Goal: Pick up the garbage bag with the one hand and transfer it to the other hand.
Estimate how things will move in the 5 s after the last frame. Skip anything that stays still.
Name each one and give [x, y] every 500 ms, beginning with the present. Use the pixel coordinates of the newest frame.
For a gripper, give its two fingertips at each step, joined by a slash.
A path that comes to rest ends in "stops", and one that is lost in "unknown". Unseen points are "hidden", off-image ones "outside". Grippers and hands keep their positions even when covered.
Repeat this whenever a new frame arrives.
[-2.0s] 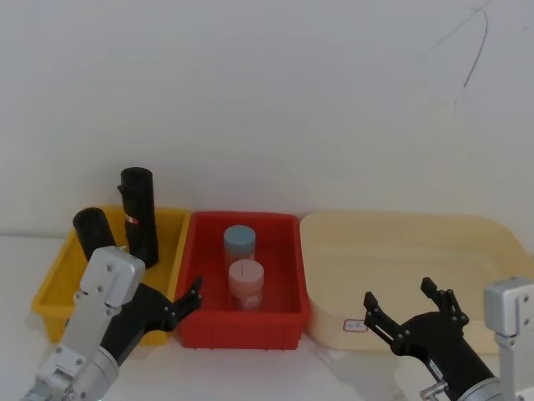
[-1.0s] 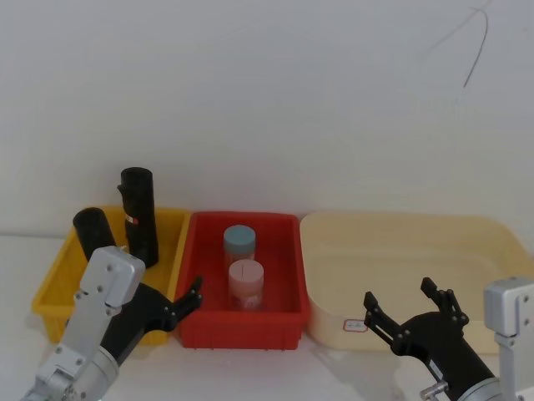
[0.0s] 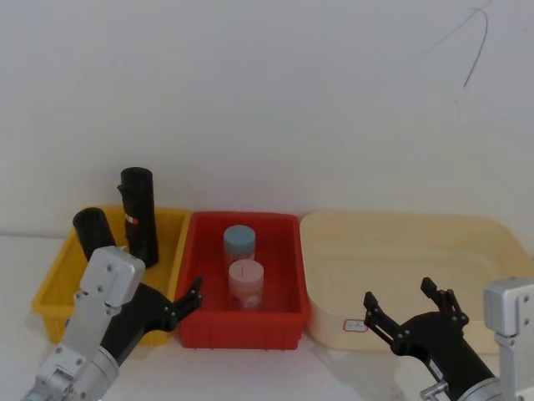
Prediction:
black garbage bag roll: [105, 258] [105, 258] [105, 258] [105, 258] [105, 258] [105, 258] [105, 258] [105, 258] [103, 253] [125, 211] [179, 178]
robot's left gripper: [149, 252]/[202, 280] [147, 253]/[200, 281] [106, 261]/[162, 287] [46, 262]/[108, 284] [34, 252]/[96, 270] [44, 239]/[104, 253] [57, 228]/[114, 239] [76, 223]/[122, 231] [89, 213]/[116, 218] [116, 167]/[139, 173] [172, 134]/[193, 143]

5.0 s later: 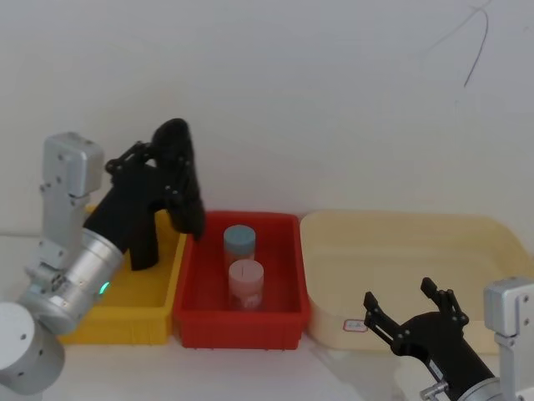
black garbage bag roll: [179, 178] [249, 175] [304, 194] [329, 211] [329, 216] [329, 217] [329, 217] [329, 217] [329, 217] [328, 217] [335, 212]
robot's left gripper: [172, 134]/[193, 143] [244, 130]/[264, 141] [314, 147]/[332, 160] [327, 161]/[344, 174] [326, 167]/[344, 179] [326, 169]/[343, 181] [326, 169]/[343, 181] [326, 169]/[343, 181] [326, 169]/[343, 181] [326, 169]/[343, 181] [321, 164]/[351, 185]
robot's right gripper: [365, 296]/[420, 281] [365, 296]/[420, 281] [365, 296]/[420, 281] [365, 296]/[420, 281] [358, 295]/[412, 277] [332, 296]/[384, 273] [326, 286]/[376, 262] [313, 269]/[363, 245] [301, 252]/[351, 228] [304, 236]/[333, 222] [311, 230]/[340, 217]

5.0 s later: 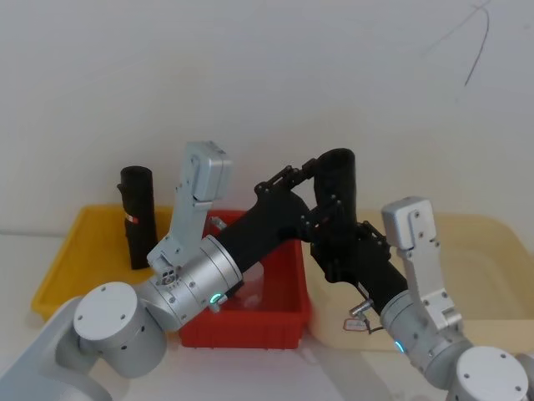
black garbage bag roll: [335, 212] [374, 206] [429, 209] [445, 251] [451, 267] stops
robot's left gripper: [321, 164]/[351, 185] [312, 160]/[358, 192] [312, 160]/[358, 192] [312, 160]/[358, 192] [312, 160]/[358, 192] [308, 159]/[354, 190] [257, 135]/[309, 167] [181, 100]/[241, 134] [143, 82]/[209, 119] [131, 75]/[198, 113] [127, 74]/[196, 112]
robot's right gripper: [311, 230]/[340, 217] [349, 222]/[377, 215] [405, 225]/[435, 221] [428, 224]/[475, 219] [418, 195]/[474, 186] [386, 175]/[443, 163] [352, 197]/[406, 183] [303, 217]/[354, 198] [252, 249]/[299, 222] [229, 272]/[273, 240] [218, 281]/[260, 247]

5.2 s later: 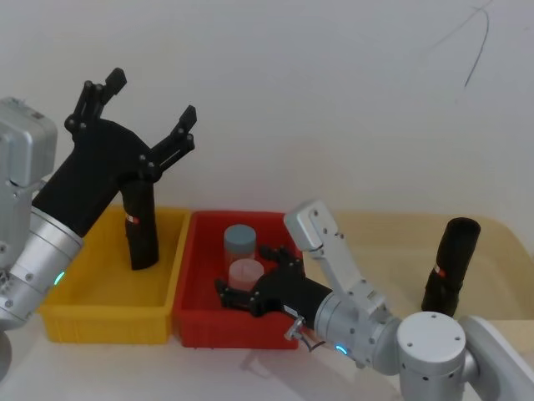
pink-lidded jar: [246, 285] [246, 285] [246, 285] [246, 285] [247, 278] [250, 260] [253, 243] [298, 242] [340, 245] [365, 268] [379, 286]
robot's right gripper: [214, 284]/[256, 250] [213, 281]/[253, 248] [216, 282]/[255, 250] [221, 283]/[260, 254] [220, 289]/[255, 261] [224, 282]/[250, 261] [236, 235]/[264, 217] [294, 199]/[325, 185] [323, 241]/[353, 226] [354, 247]/[389, 234] [367, 229]/[416, 215]

